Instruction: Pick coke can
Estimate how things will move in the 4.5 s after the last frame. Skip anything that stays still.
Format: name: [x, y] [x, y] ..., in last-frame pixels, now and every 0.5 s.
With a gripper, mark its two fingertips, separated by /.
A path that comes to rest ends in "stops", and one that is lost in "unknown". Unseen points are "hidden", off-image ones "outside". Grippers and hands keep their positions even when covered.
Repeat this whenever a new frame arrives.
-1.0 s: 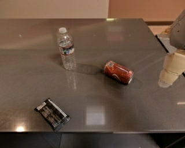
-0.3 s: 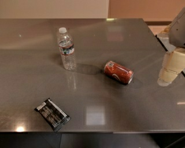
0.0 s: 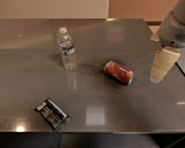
red coke can: [119, 73] [119, 73] [119, 73] [119, 73] [119, 73] [119, 72] [119, 72] [119, 72] [120, 64] [121, 52]
robot gripper: [155, 81]/[153, 38] [139, 77]/[142, 41] [126, 76]/[132, 44] [117, 82]/[125, 53] [114, 88]/[121, 59] [113, 89]/[119, 63] [114, 85]/[120, 64] [115, 80]/[120, 66] [116, 70]/[121, 58] [117, 59]/[122, 46]

